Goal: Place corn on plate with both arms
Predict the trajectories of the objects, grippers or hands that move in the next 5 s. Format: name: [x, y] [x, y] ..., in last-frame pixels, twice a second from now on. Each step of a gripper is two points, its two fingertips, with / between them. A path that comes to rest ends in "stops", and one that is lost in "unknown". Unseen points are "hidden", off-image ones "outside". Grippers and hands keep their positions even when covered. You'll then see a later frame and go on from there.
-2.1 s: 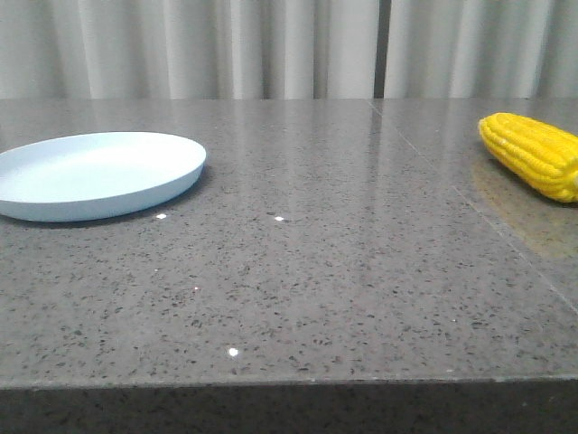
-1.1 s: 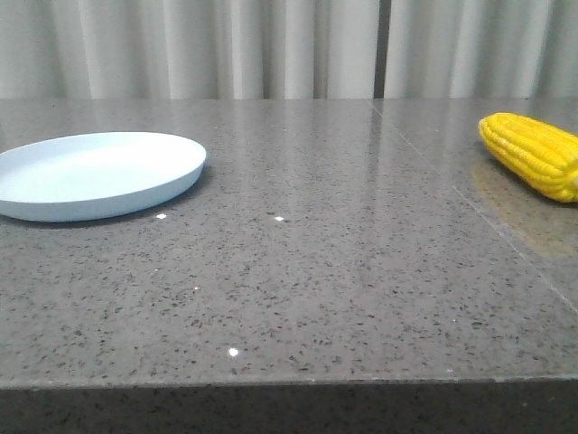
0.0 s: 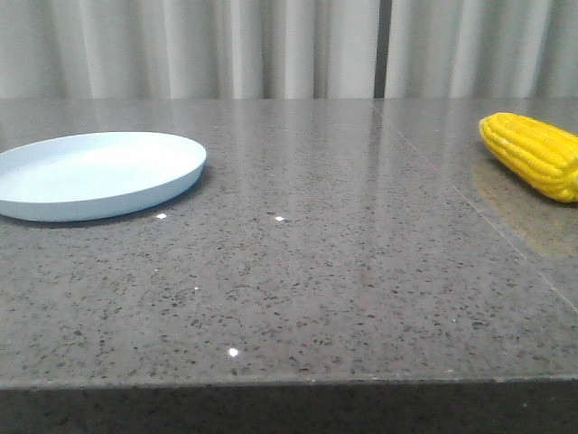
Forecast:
light blue plate: [94, 175] [94, 175] [94, 175] [94, 175] [96, 176] [115, 169] [188, 140] [249, 183] [250, 188] stops
robot's left gripper: outside outside outside outside outside/[24, 162] outside/[5, 166] [99, 111]/[101, 111] [148, 156]/[152, 155] [85, 89]/[109, 86] outside outside

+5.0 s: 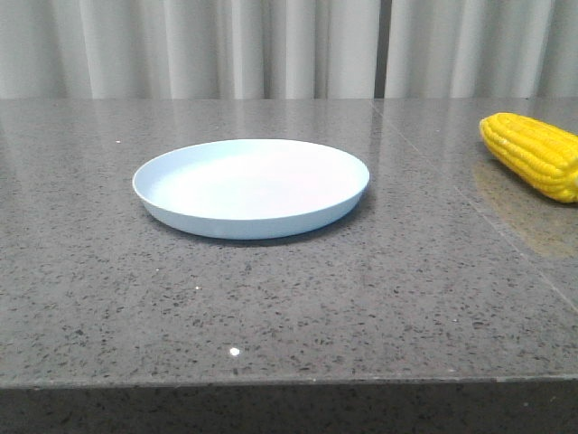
yellow corn cob: [536, 156] [536, 156] [536, 156] [536, 156] [485, 137] [399, 105] [303, 99] [255, 156] [256, 170] stops
robot's right gripper: outside outside outside [535, 109]/outside [509, 157]/[565, 161] [489, 82]/[536, 89] [268, 93]/[320, 106] [229, 160]/[281, 171] [217, 121]/[300, 143] outside outside

